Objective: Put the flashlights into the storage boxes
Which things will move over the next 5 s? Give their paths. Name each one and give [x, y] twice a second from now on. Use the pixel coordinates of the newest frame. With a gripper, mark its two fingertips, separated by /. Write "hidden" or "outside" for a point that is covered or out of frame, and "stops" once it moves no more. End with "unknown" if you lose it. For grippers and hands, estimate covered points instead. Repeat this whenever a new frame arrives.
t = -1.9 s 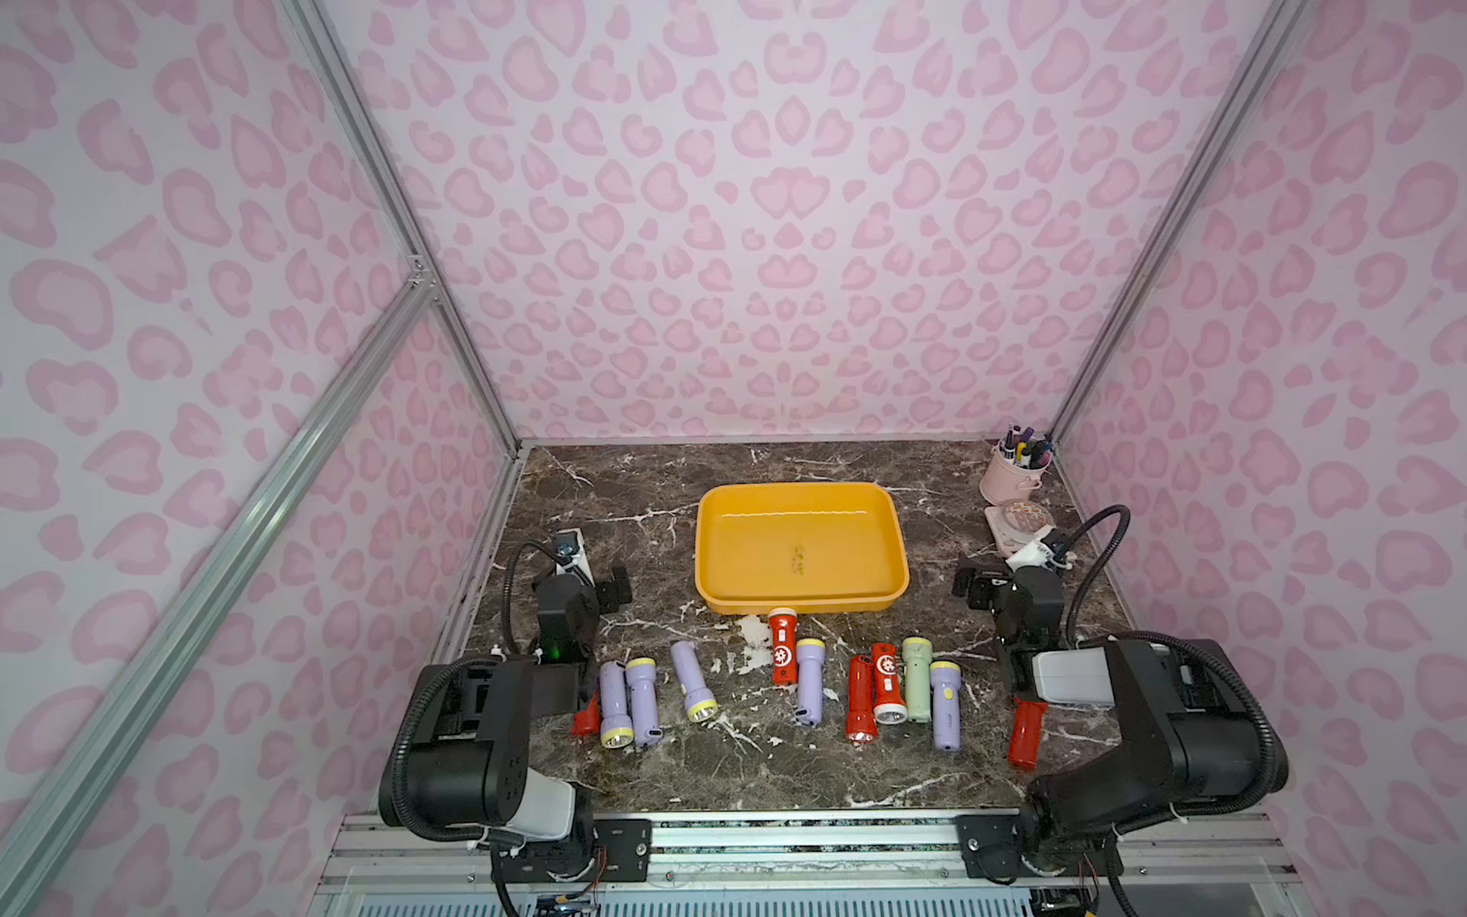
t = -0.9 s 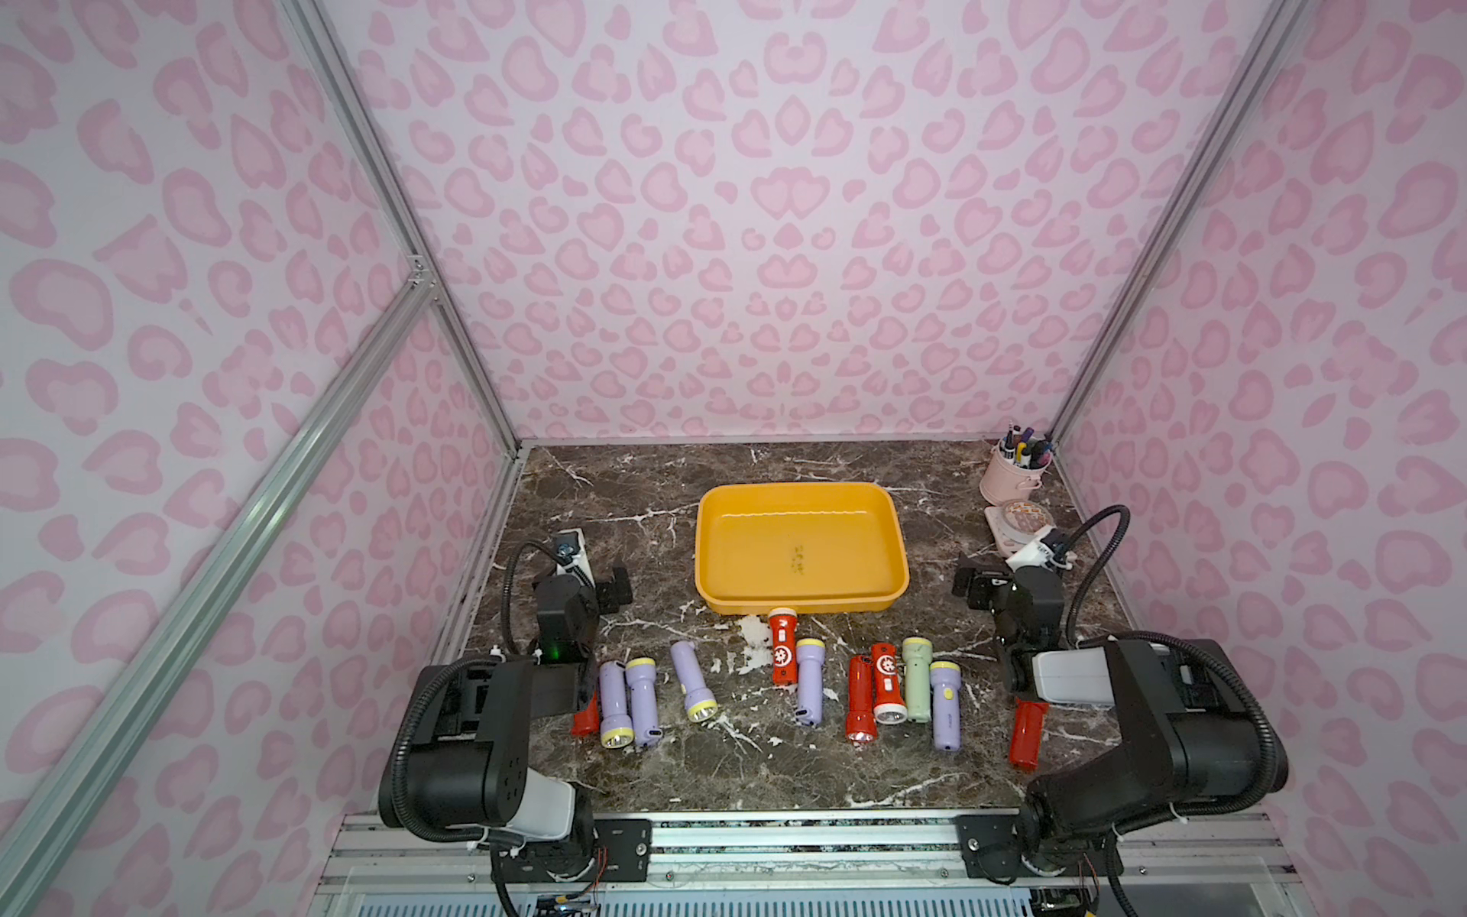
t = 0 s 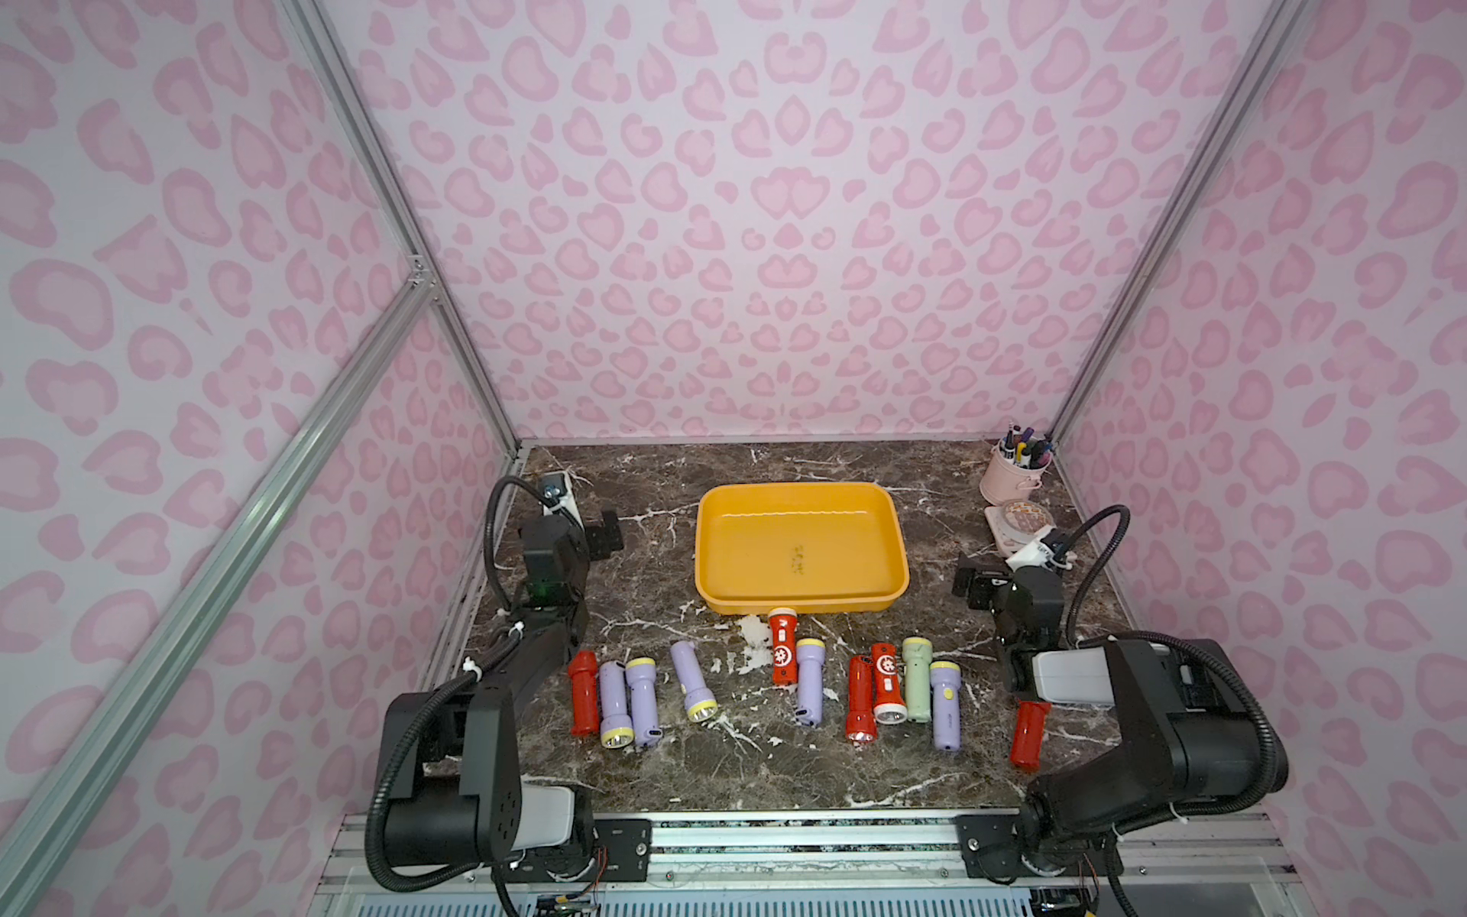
plain red flashlight: [1029, 724] [1029, 724] [1029, 724] [1029, 724] [1029, 724] [1029, 724] [1029, 724] [1019, 711] [1007, 689] [1003, 669] [985, 634]
robot's left gripper: [552, 512]/[610, 505] [657, 489]/[713, 498] [706, 504]/[756, 519] [756, 543]/[806, 568] [786, 558]/[836, 584] [771, 546]/[818, 566] [768, 550]/[813, 568] [751, 561]/[796, 578] [740, 553]/[786, 570] [729, 547]/[777, 563] [712, 551]/[762, 567]
robot's right gripper: [963, 554]/[1021, 559] [963, 553]/[1021, 556] [968, 514]/[1038, 522] [974, 617]/[1022, 633] [1005, 674]/[1064, 708] [1012, 685]/[1061, 728] [1003, 696]/[1046, 731] [1001, 698]/[1033, 720] [994, 661]/[1022, 676] [986, 675]/[1014, 690] [985, 642]/[1005, 652]

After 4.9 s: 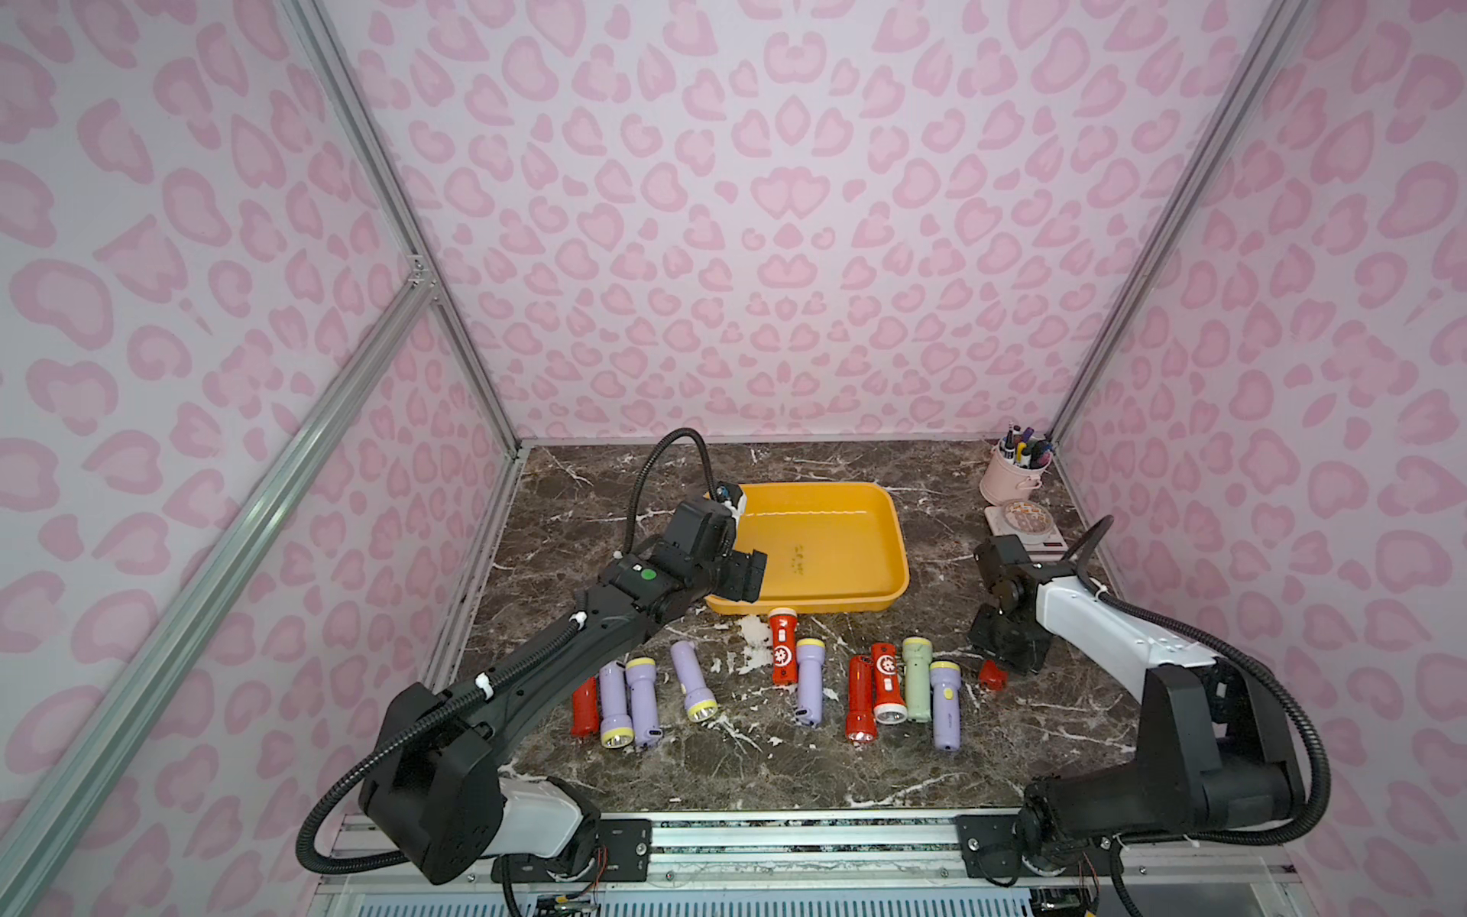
plain red flashlight: [997, 651] [938, 564] [884, 532] stops
purple flashlight: [944, 704] [944, 704] [944, 704] [944, 704] [944, 704] [944, 704] [945, 704] [949, 704] [952, 704] [948, 666] [936, 601]
robot's left gripper: [714, 549]/[764, 564] [718, 541]/[768, 557] [760, 511]/[808, 527] [752, 535]/[800, 552] [750, 537]/[798, 554] [768, 545]/[815, 565] [803, 569]/[849, 592] [820, 606]/[866, 634] [809, 609]/[855, 637] [803, 606]/[849, 636] [790, 583]/[837, 609]
robot's right gripper: [989, 656]/[1009, 666] [932, 565]/[953, 570] [873, 532]/[892, 533] [868, 545]/[885, 546] [862, 534]/[893, 535] [905, 547]/[941, 551] [937, 667]/[974, 677] [933, 701]/[968, 711] [938, 713]/[969, 722] [944, 707]/[966, 714] [923, 610]/[945, 615]

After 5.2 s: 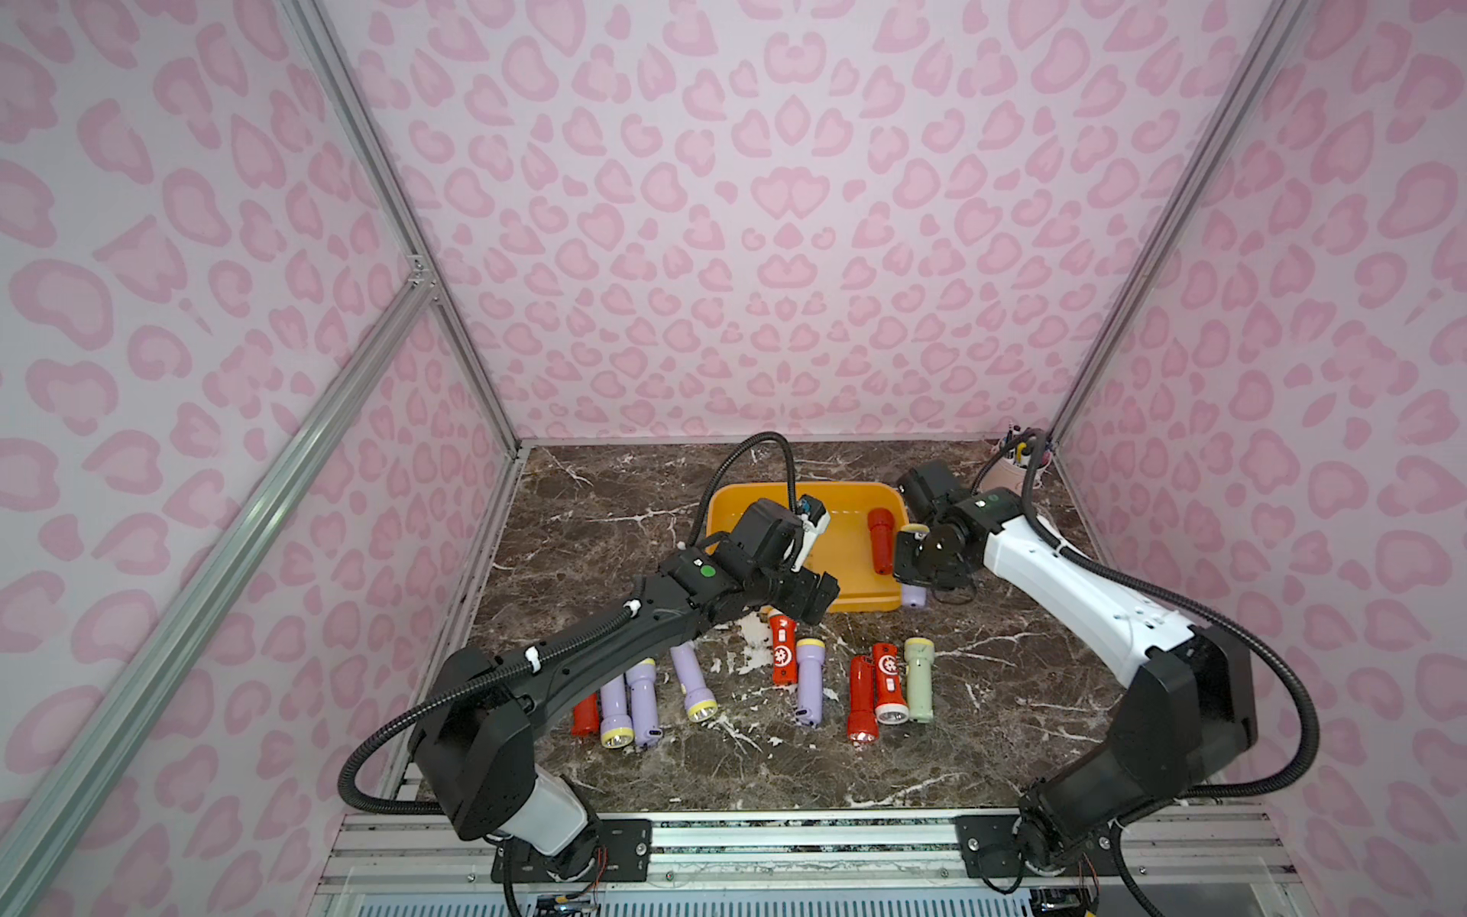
purple flashlight: [915, 564] [870, 533] stops
pale green flashlight: [919, 679] [919, 679] [919, 679] [919, 679] [919, 679] [919, 679] [921, 678] [924, 677] [920, 635] [897, 580] [857, 550]
robot's left gripper: [791, 565]/[837, 592] [760, 544]/[806, 565] [747, 543]/[792, 561] [749, 543]/[794, 560] [758, 544]/[803, 561] [794, 595]/[840, 619] [795, 608]/[844, 634] [783, 607]/[833, 633] [772, 603]/[821, 628] [760, 578]/[808, 599] [738, 561]/[785, 577]
robot's right gripper: [901, 575]/[922, 579] [852, 541]/[871, 543] [856, 546]/[873, 547] [858, 547]/[884, 547] [879, 537]/[911, 539] [904, 665]/[938, 669] [907, 697]/[941, 703] [909, 693]/[936, 698] [915, 656]/[937, 660] [874, 572]/[894, 574] [831, 549]/[850, 550]

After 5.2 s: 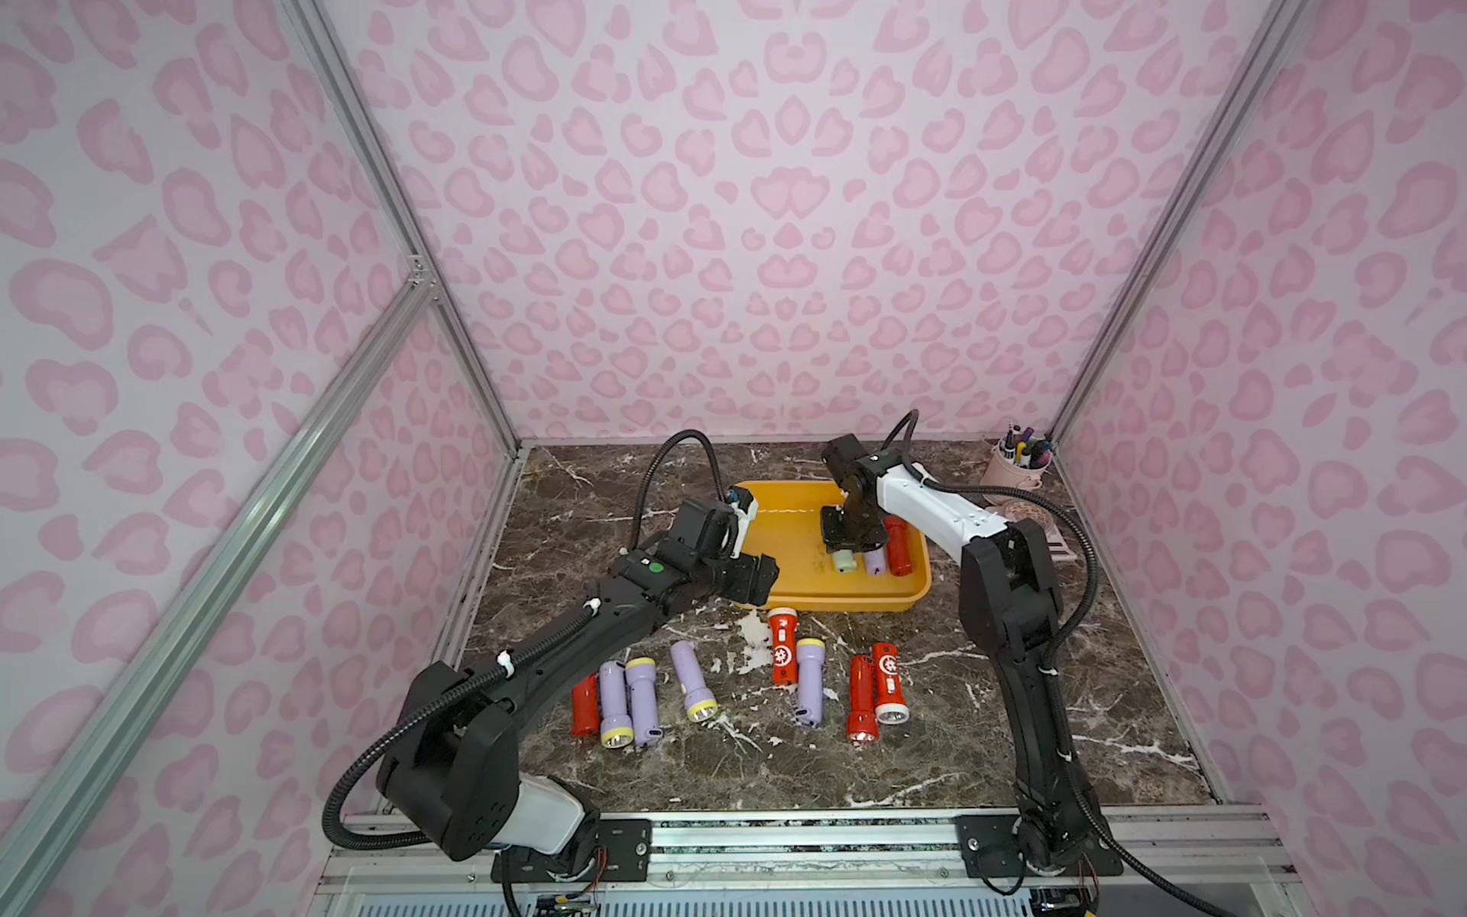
red flashlight with white logo: [887, 683] [887, 683] [887, 683] [887, 683] [887, 683] [893, 684] [897, 658] [866, 587] [835, 535] stops
robot's left gripper: [733, 558]/[778, 574] [734, 557]/[779, 571] [740, 551]/[785, 566] [784, 603]/[830, 627] [806, 652]/[855, 685] [777, 655]/[829, 685] [765, 652]/[818, 682] [743, 611]/[794, 635] [727, 574]/[776, 594] [719, 568]/[767, 585] [723, 559]/[770, 575]
robot's right gripper: [830, 549]/[848, 550] [838, 546]/[865, 547] [861, 530]/[892, 531] [889, 641]/[921, 642] [892, 677]/[923, 680] [877, 671]/[907, 675] [884, 664]/[904, 666] [853, 570]/[873, 571] [814, 520]/[832, 520] [821, 529]/[841, 529] [827, 508]/[853, 507]

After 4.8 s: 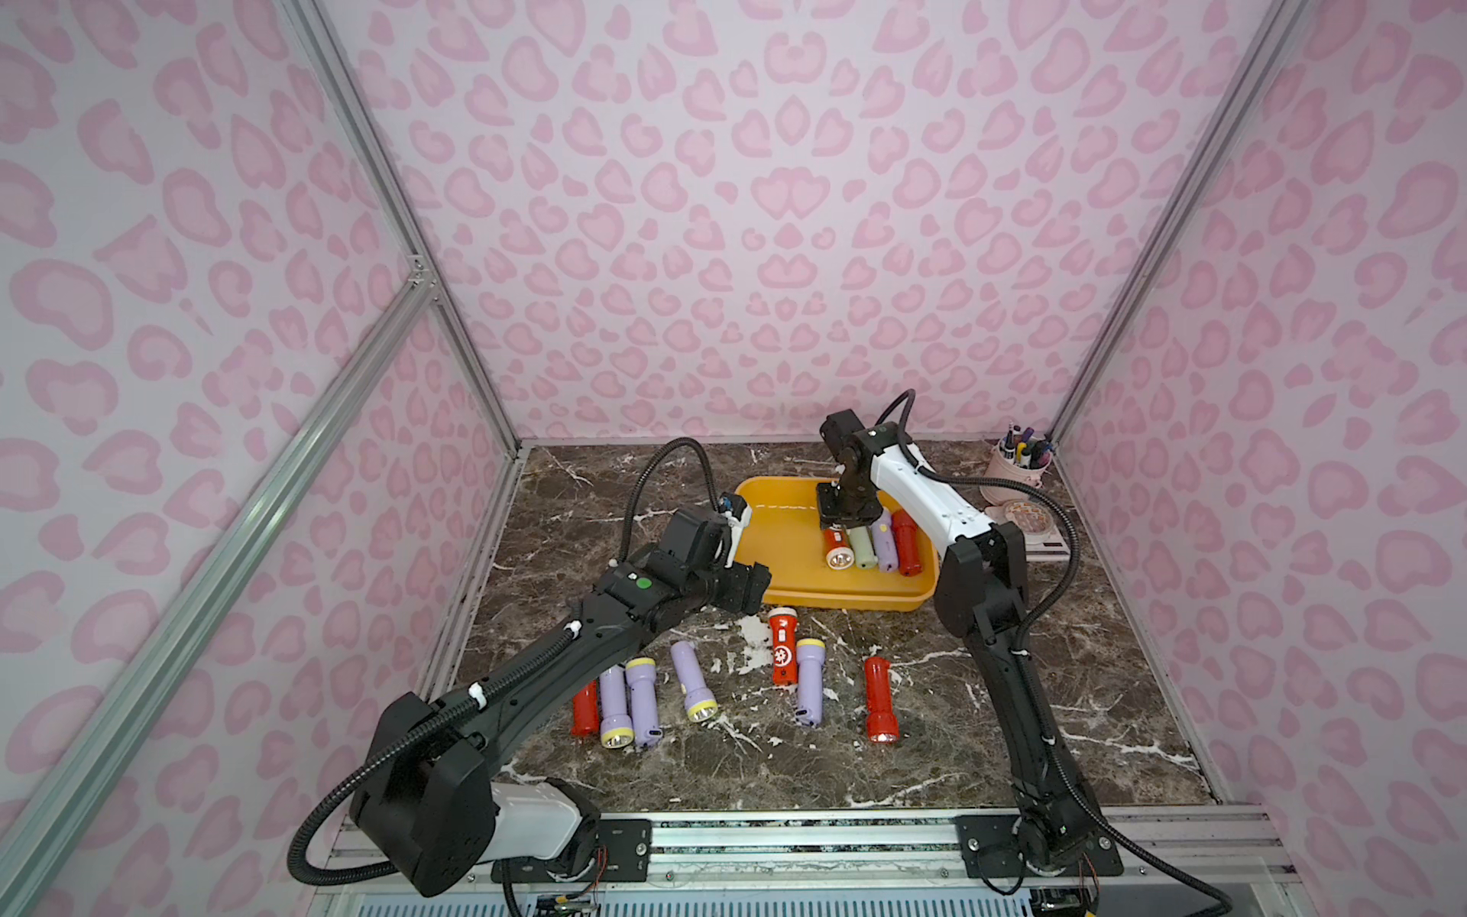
plain red flashlight: [878, 699] [878, 699] [878, 699] [879, 697] [872, 661] [850, 575] [828, 548] [805, 541] [801, 544] [798, 548] [784, 548]
robot's left gripper: [722, 562]/[769, 578] [734, 565]/[781, 582] [770, 611]/[818, 634] [754, 629]/[806, 649] [739, 624]/[792, 645] [740, 585]/[790, 607] [750, 571]/[803, 605] [744, 564]/[795, 598] [740, 568]/[790, 601] stops
robot's right gripper: [821, 525]/[845, 525] [861, 539]/[888, 538] [874, 669]/[903, 669] [862, 682]/[890, 683] [857, 636]/[877, 637] [835, 560]/[855, 561] [812, 532]/[830, 533] [791, 525]/[808, 526] [790, 531]/[813, 533] [794, 509]/[821, 510] [840, 545]/[870, 544]

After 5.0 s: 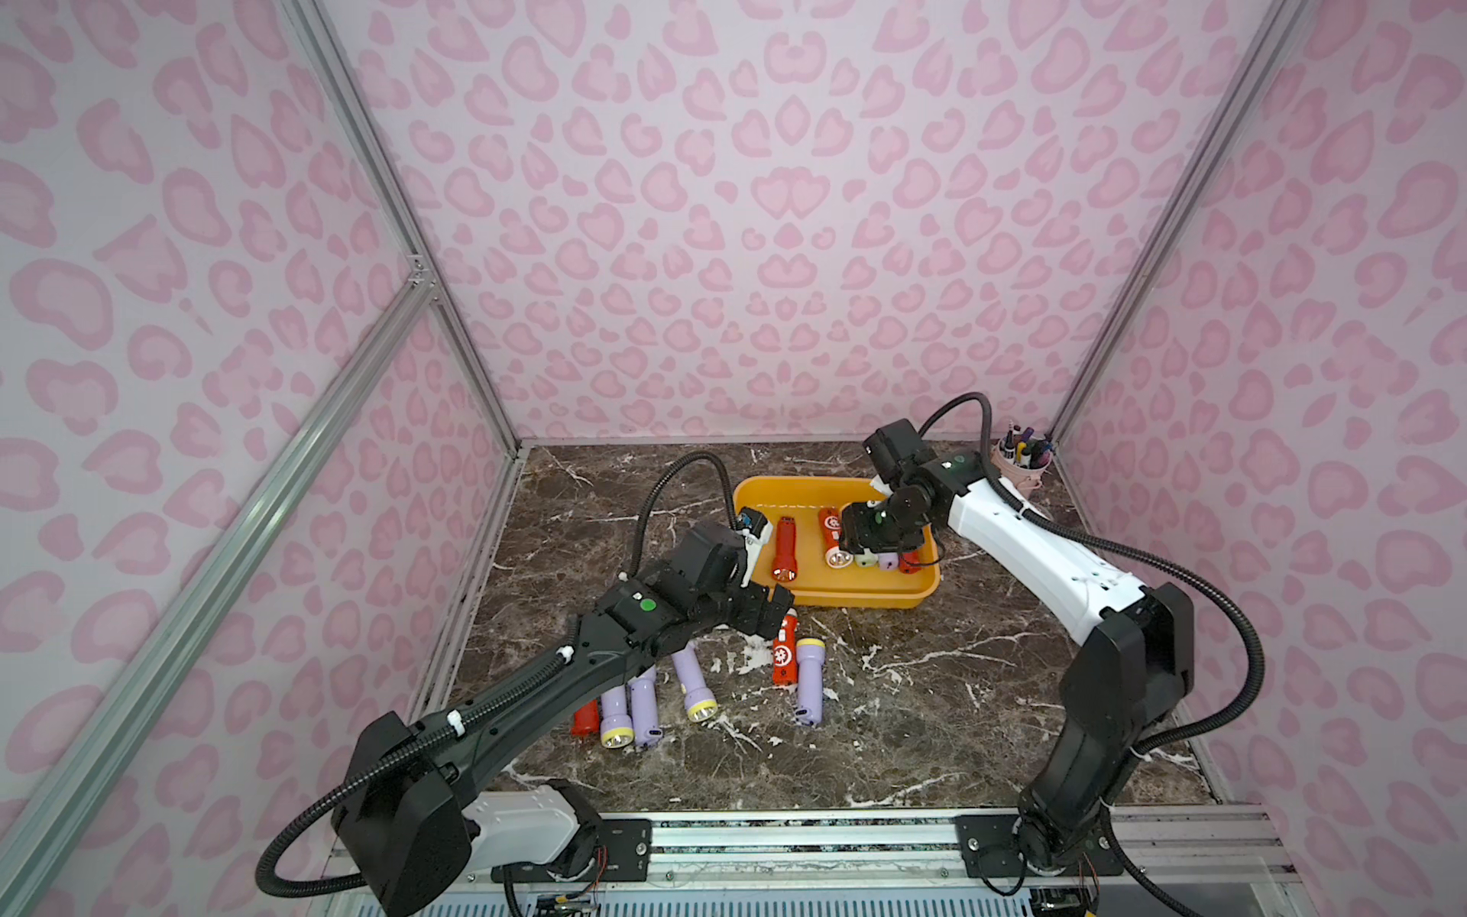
robot's left gripper: [740, 576]/[793, 600] [769, 621]/[825, 648] [789, 671]/[845, 697] [790, 689]/[848, 711] [795, 693]/[846, 713] [801, 694]/[849, 713] [801, 690]/[844, 706] [814, 692]/[837, 701] [830, 676]/[851, 686] [822, 624]/[844, 633] [799, 548]/[820, 553]
robot's right gripper: [840, 545]/[870, 544] [877, 617]/[909, 615] [896, 667]/[934, 665] [904, 680]/[942, 676] [909, 680]/[948, 679] [911, 679]/[951, 677] [912, 674]/[953, 673] [912, 672]/[953, 672] [918, 663]/[960, 663] [917, 642]/[959, 642] [902, 616]/[944, 618]

